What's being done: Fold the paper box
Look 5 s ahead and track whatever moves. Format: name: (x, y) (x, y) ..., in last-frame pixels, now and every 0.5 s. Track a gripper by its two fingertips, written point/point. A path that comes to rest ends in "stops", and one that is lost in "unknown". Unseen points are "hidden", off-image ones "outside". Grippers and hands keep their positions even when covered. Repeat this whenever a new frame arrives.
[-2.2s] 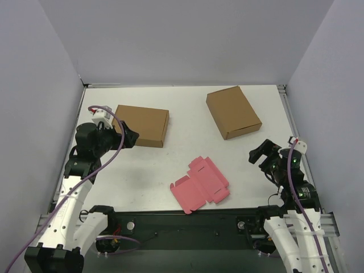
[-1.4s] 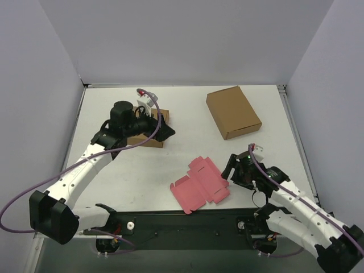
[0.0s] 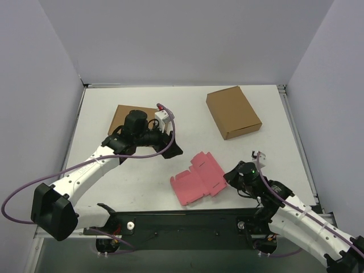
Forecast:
pink paper box: (199, 179) (196, 178) (195, 179) (196, 181) (197, 182) (197, 177) (197, 182) (197, 188) (197, 189) (197, 187) (198, 184)
robot's left gripper: (173, 141)/(183, 152) (172, 137)/(179, 147) (176, 140)/(182, 149) (184, 149)/(185, 154) (186, 155)/(186, 155) (184, 154)/(184, 155) (185, 164)/(185, 164) stops
robot's right gripper: (224, 176)/(224, 176) (220, 168)/(220, 168) (220, 171)/(220, 171) (221, 171)/(221, 171) (222, 171)/(222, 171) (220, 164)/(232, 162) (208, 169)/(219, 160) (204, 173)/(207, 170) (207, 174)/(210, 170) (205, 175)/(207, 173) (206, 176)/(208, 174)

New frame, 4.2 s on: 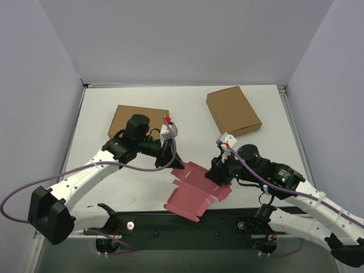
pink paper box: (197, 189) (198, 186) (199, 183) (200, 181) (203, 182) (203, 183) (202, 184) (201, 184) (202, 184) (203, 187) (203, 188)
robot's left gripper: (185, 167)/(185, 167) (185, 167)/(185, 167) (185, 167)/(185, 167) (175, 148)/(183, 160) (176, 152)/(184, 162) (180, 155)/(187, 163) (187, 163)/(193, 171) (190, 167)/(194, 172) (194, 172)/(196, 175) (196, 178)/(198, 180) (193, 175)/(197, 178)
robot's right gripper: (206, 174)/(208, 171) (206, 175)/(208, 173) (206, 176)/(206, 176) (213, 170)/(213, 170) (218, 173)/(218, 172) (216, 173)/(217, 173) (215, 173)/(215, 173) (214, 173)/(214, 173) (214, 173)/(214, 173) (215, 173)/(215, 173) (216, 175)/(216, 175)

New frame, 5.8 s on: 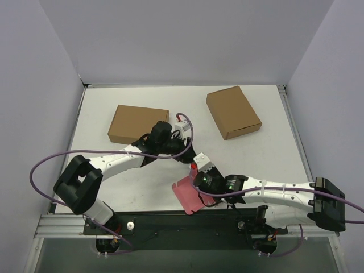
pink paper box: (200, 186) (200, 186) (200, 186) (201, 186) (200, 187) (200, 188) (199, 194) (199, 199) (198, 204) stops
robot's left gripper: (192, 156)/(199, 160) (192, 156)/(200, 156) (198, 157)/(204, 157) (200, 164)/(204, 163) (197, 167)/(203, 166) (188, 160)/(196, 163) (184, 163)/(190, 173) (188, 168)/(193, 180) (189, 172)/(194, 185) (192, 175)/(194, 180) (195, 178)/(196, 179)
robot's right gripper: (210, 174)/(210, 174) (209, 174)/(209, 174) (210, 174)/(210, 174) (211, 175)/(211, 175) (212, 175)/(212, 175) (209, 175)/(209, 175) (207, 181)/(207, 180) (206, 185)/(206, 185) stops

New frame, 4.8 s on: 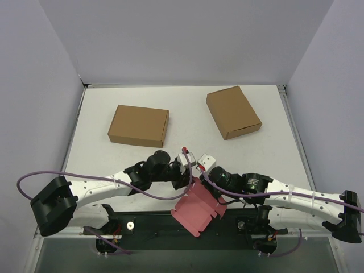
pink paper box: (199, 205) (200, 203) (197, 194) (189, 185) (189, 186) (189, 188) (191, 187) (195, 184) stops
robot's left gripper: (193, 178)/(195, 182) (196, 177)/(197, 177) (188, 170)/(188, 170) (174, 165)/(175, 165) (174, 166)/(174, 167) (174, 167)/(175, 168) (175, 168)/(175, 168) (175, 170)/(176, 171) (172, 165)/(183, 176) (162, 166)/(175, 176) (165, 165)/(177, 176)
robot's right gripper: (206, 186)/(206, 185) (207, 183)/(207, 183) (204, 178)/(216, 172) (196, 172)/(207, 175) (188, 166)/(194, 171) (191, 165)/(194, 170) (194, 165)/(196, 169) (195, 167)/(195, 168) stops

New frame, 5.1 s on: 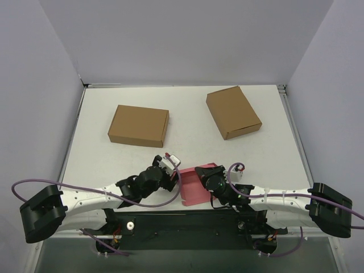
pink paper box: (196, 182) (196, 182) (197, 182) (197, 182) (199, 183) (200, 184) stops
robot's left gripper: (166, 165)/(179, 176) (172, 162)/(185, 174) (156, 159)/(169, 165) (161, 170)/(172, 175) (171, 174)/(181, 180) (174, 175)/(184, 182) (171, 182)/(180, 190) (174, 187)/(183, 195) (178, 187)/(186, 194) (183, 183)/(190, 189) (182, 180)/(190, 186)

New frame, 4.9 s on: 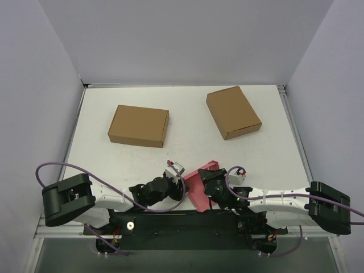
pink paper box: (201, 185) (201, 186) (201, 186) (203, 190) (203, 198) (198, 215) (192, 226) (192, 226) (186, 225) (183, 223) (183, 218)
robot's left gripper: (181, 181)/(189, 187) (183, 176)/(191, 182) (184, 179)/(190, 183) (185, 180)/(190, 183) (187, 184)/(190, 188) (186, 195)/(188, 199) (186, 202)/(188, 206) (187, 201)/(189, 205) (187, 199)/(188, 203) (184, 192)/(188, 202) (175, 181)/(182, 193)
robot's right gripper: (199, 171)/(199, 171) (198, 172)/(198, 172) (199, 172)/(199, 172) (201, 176)/(201, 176) (206, 176)/(214, 181) (203, 186)/(216, 181) (197, 198)/(204, 191) (197, 203)/(203, 196) (199, 201)/(199, 201) (199, 199)/(199, 199) (201, 199)/(201, 199)

